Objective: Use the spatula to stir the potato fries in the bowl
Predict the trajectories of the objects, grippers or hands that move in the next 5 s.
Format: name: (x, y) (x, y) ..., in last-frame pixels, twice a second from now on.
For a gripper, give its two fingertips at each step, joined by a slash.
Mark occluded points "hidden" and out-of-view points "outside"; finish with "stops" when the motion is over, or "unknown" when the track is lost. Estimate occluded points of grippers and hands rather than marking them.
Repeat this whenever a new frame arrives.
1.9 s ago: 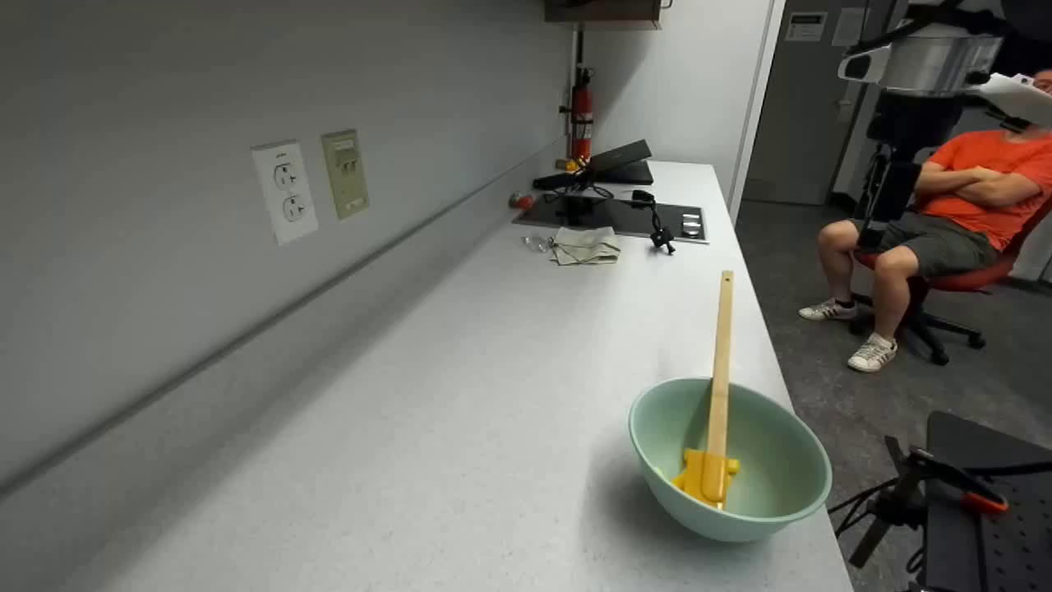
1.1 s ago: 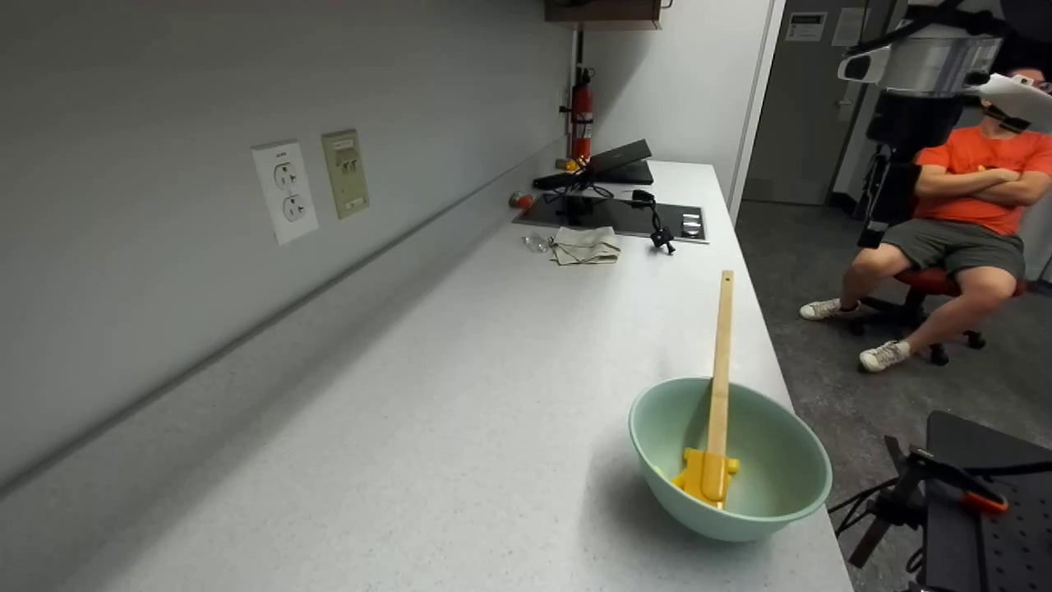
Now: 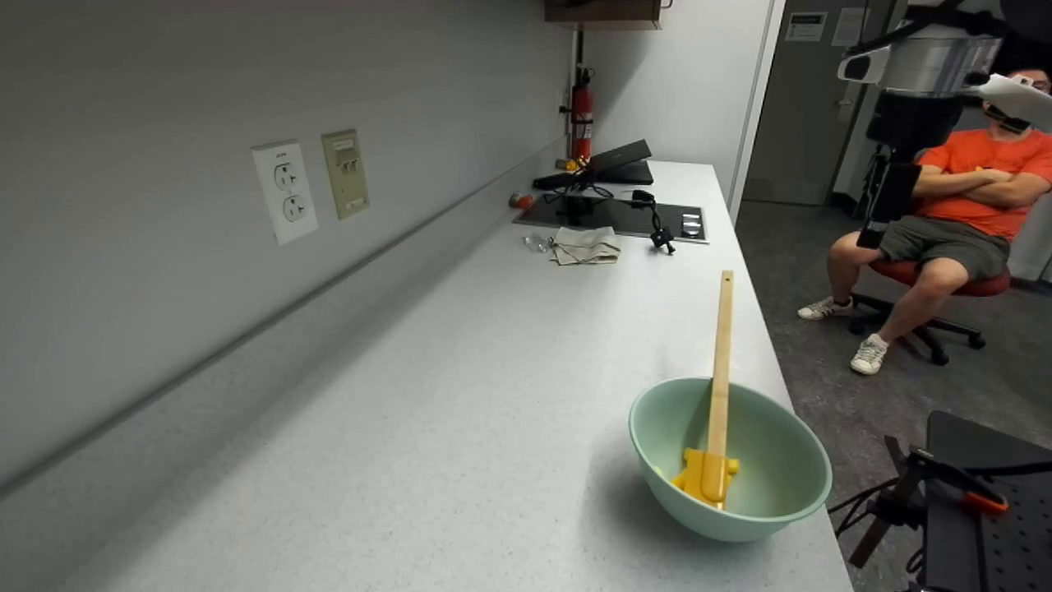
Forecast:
gripper: (865, 219)/(868, 245) (865, 219)/(868, 245) (861, 221)/(865, 248) (819, 236)/(829, 269) (780, 230)/(813, 269) (769, 233)/(816, 273) (753, 235)/(809, 274) (715, 249)/(783, 285) (679, 267)/(753, 301) (676, 291)/(753, 319) (678, 289)/(754, 317)

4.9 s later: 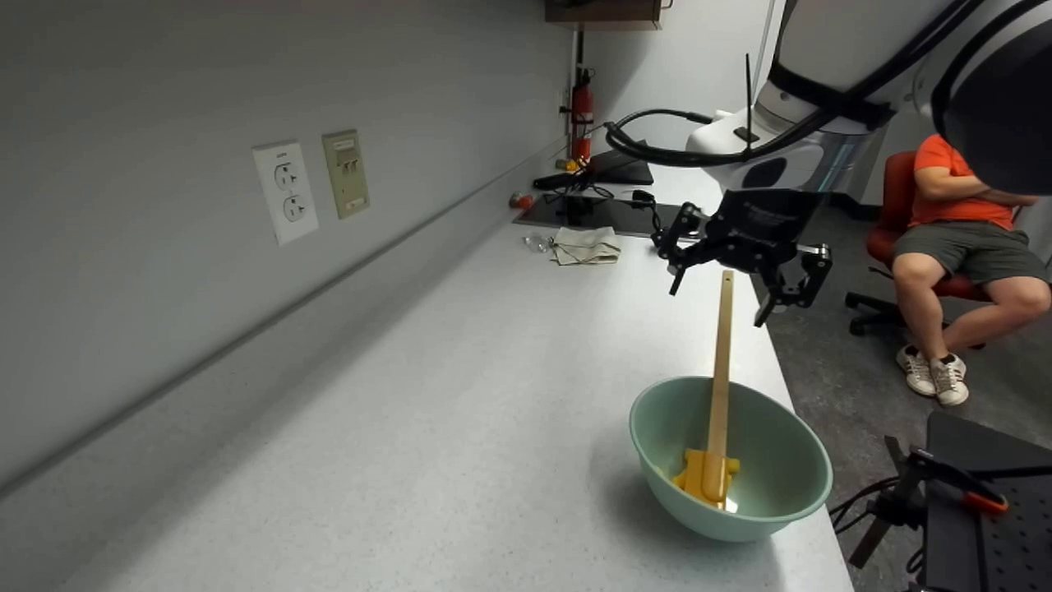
yellow spatula with wooden handle: (717, 403) (717, 403) (717, 403) (717, 403) (725, 403) (703, 378) (702, 368) (711, 365) (721, 363) (719, 372) (706, 387)
gripper: (677, 290)/(753, 318) (682, 291)/(759, 317) (692, 297)/(769, 320) (711, 313)/(770, 330) (728, 317)/(744, 322) (705, 288)/(719, 292) (692, 255)/(705, 259) (690, 241)/(703, 244) (715, 261)/(730, 264) (712, 257)/(727, 260) (707, 284)/(722, 287)

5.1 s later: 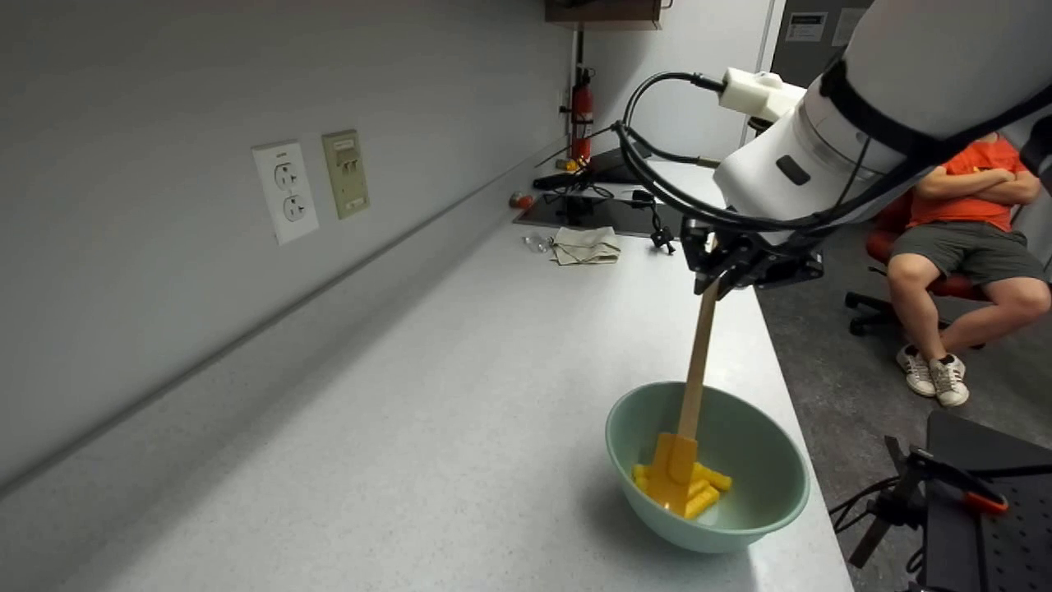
yellow spatula with wooden handle: (692, 391) (661, 401) (666, 373) (662, 371) (663, 389) (671, 416) (671, 421) (658, 405) (662, 411) (664, 425) (646, 410)
mint green bowl: (707, 467) (675, 481) (665, 483) stops
yellow potato fries: (682, 488) (662, 510) (656, 512) (656, 510) stops
gripper: (698, 286)/(713, 290) (674, 293)/(688, 298) (683, 266)/(697, 271) (683, 257)/(697, 263) (685, 278)/(700, 284) (688, 305)/(703, 310) (693, 322)/(708, 327) (672, 287)/(687, 293) (675, 286)/(690, 291) (674, 309)/(688, 314) (663, 297)/(678, 302)

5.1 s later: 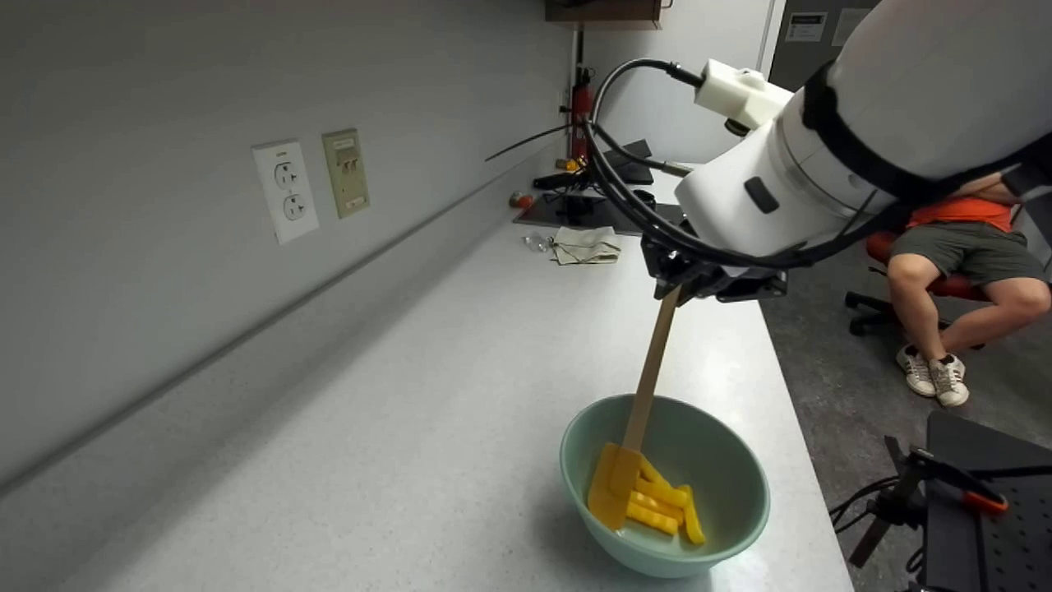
yellow spatula with wooden handle: (641, 406) (636, 408) (635, 409) (628, 400) (618, 381) (618, 398) (619, 398) (621, 397) (615, 391) (610, 391) (615, 403)
mint green bowl: (664, 485) (658, 487) (650, 487) (649, 488) (649, 488) (646, 488) (642, 487) (638, 486) (632, 484) (625, 485) (620, 490)
yellow potato fries: (654, 502) (648, 502) (640, 502) (639, 502) (638, 502) (636, 502) (633, 500) (630, 498) (623, 497) (615, 497) (607, 499)
gripper: (659, 291)/(673, 297) (656, 291)/(671, 297) (664, 311)/(679, 317) (650, 286)/(664, 292) (638, 267)/(652, 273) (641, 278)/(655, 284) (649, 302)/(663, 308) (647, 294)/(662, 299) (634, 276)/(648, 281) (634, 288)/(649, 295) (644, 326)/(659, 332)

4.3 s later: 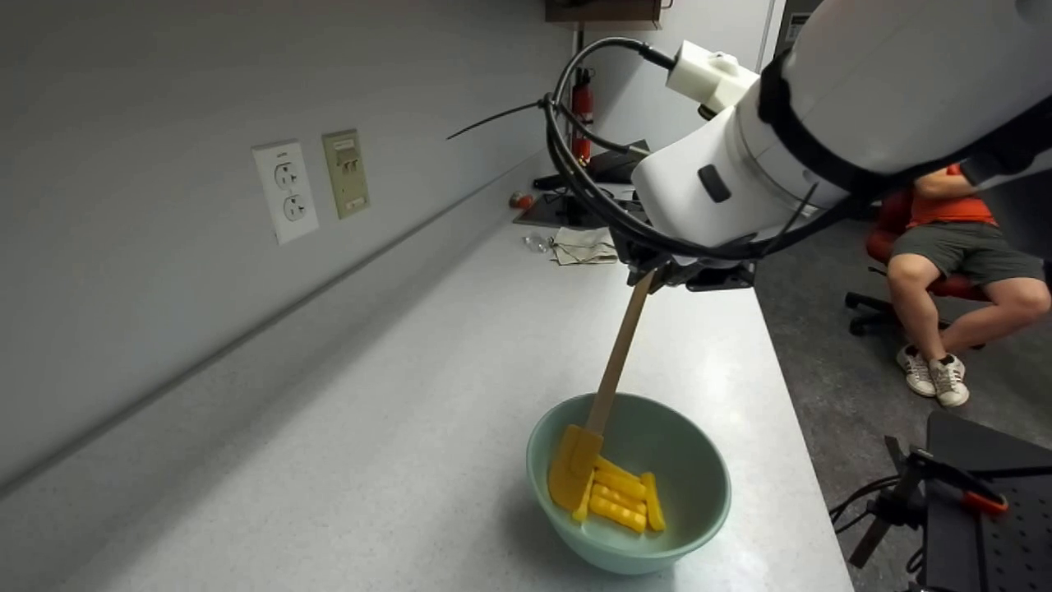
yellow spatula with wooden handle: (608, 385) (612, 397) (617, 409) (616, 408) (616, 418) (618, 430) (625, 419) (609, 384) (611, 396) (613, 411) (609, 402)
gripper: (631, 276)/(646, 282) (641, 314)/(656, 320) (646, 320)/(661, 326) (640, 298)/(654, 304) (640, 299)/(655, 306) (646, 316)/(661, 323) (652, 309)/(667, 315) (640, 280)/(654, 286) (639, 279)/(654, 286) (645, 305)/(659, 312) (634, 292)/(648, 297)

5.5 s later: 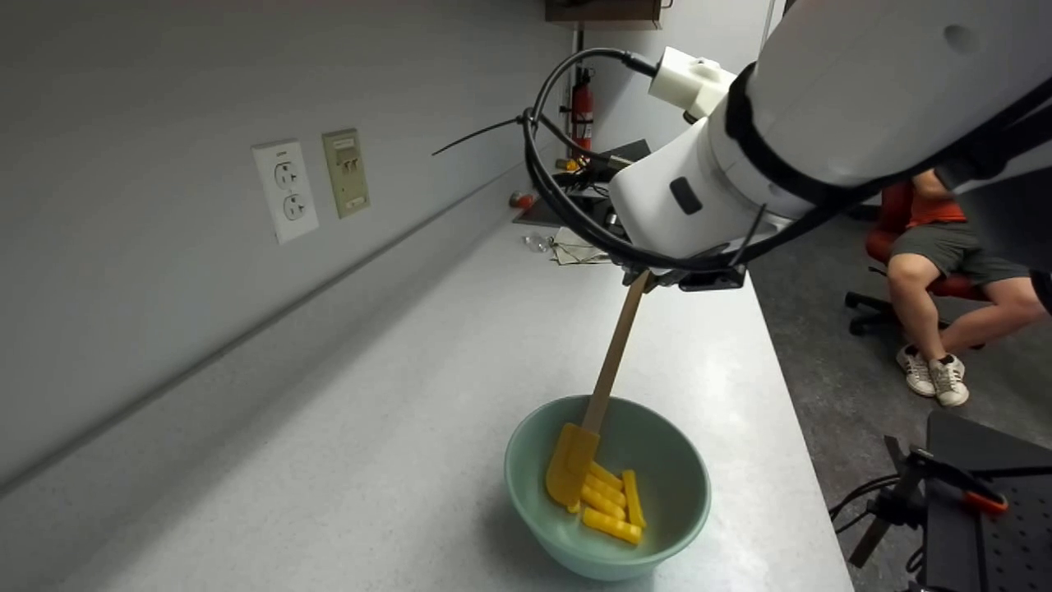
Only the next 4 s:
yellow spatula with wooden handle: (603, 386) (600, 401) (604, 420) (616, 425) stops
gripper: (627, 277)/(641, 282) (623, 283)/(638, 289) (630, 310)/(644, 316) (626, 318)/(667, 337) (617, 298)/(695, 340) (639, 260)/(719, 307) (669, 221)/(748, 269) (677, 206)/(755, 247) (677, 212)/(756, 251)

